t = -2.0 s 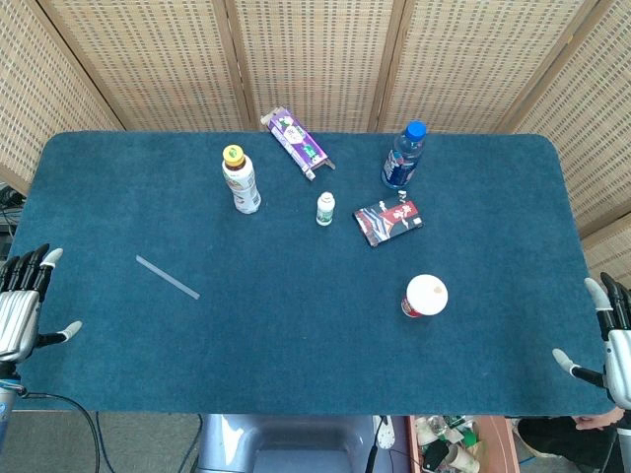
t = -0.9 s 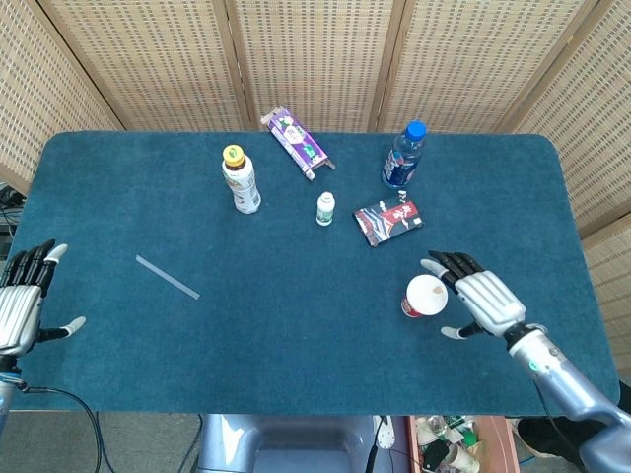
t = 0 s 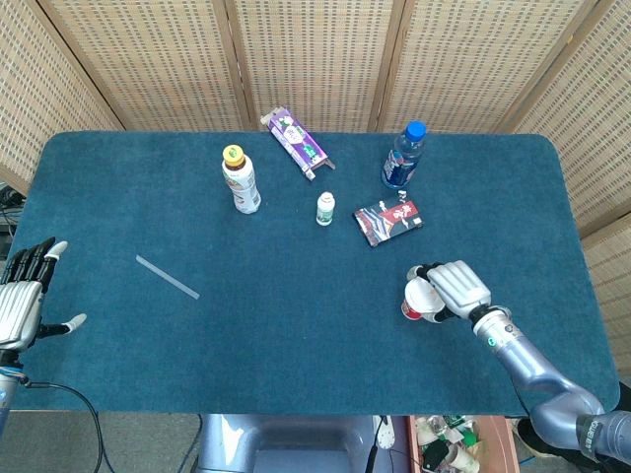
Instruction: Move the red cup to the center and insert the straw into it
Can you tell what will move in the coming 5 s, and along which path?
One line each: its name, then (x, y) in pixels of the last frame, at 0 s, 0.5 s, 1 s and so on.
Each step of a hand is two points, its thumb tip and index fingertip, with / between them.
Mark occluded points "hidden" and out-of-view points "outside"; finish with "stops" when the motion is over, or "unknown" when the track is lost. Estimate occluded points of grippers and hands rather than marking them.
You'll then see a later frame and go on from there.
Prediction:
red cup with white lid: (423, 299) (380, 300) (299, 306) (258, 322) (260, 322) (265, 317) stops
left hand: (86, 315)/(67, 242) (86, 316)/(68, 242) (87, 314)/(69, 241) (86, 313)/(67, 240) (86, 313)/(67, 240) (87, 314)/(69, 241) (95, 313)/(84, 241) (118, 306)/(126, 240) (148, 300)/(172, 250) (169, 299)/(185, 271) (177, 296)/(188, 281)
right hand: (423, 315)/(408, 276) (383, 319)/(361, 279) (308, 324)/(276, 289) (265, 341)/(235, 307) (268, 342)/(234, 306) (283, 340)/(233, 290) (345, 309)/(302, 249) (454, 294)/(440, 225) (522, 314)/(536, 243) (527, 319)/(550, 250) (527, 322)/(554, 253)

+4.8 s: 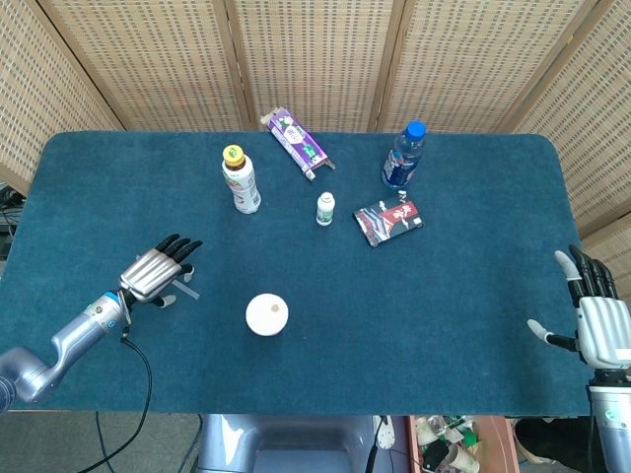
translucent straw: (168, 277) (168, 277) (168, 277) (167, 278) (166, 270) (186, 249) (229, 258) (263, 283) (267, 292) stops
left hand: (175, 298)/(187, 280) (180, 295)/(189, 282) (184, 295)/(191, 286) (187, 295)/(190, 290) (187, 287)/(189, 283) (202, 263)/(201, 257) (230, 264)/(229, 256) (256, 282)/(256, 272) stops

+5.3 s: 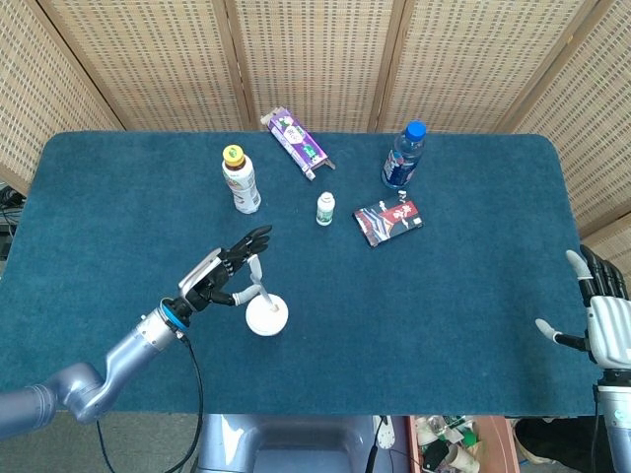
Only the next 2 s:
translucent straw: (265, 294) (268, 301) (271, 306) stops
left hand: (259, 287)/(258, 279) (266, 298)/(265, 290) (270, 302)/(270, 294) (265, 299)/(278, 253) (227, 312)/(238, 231)

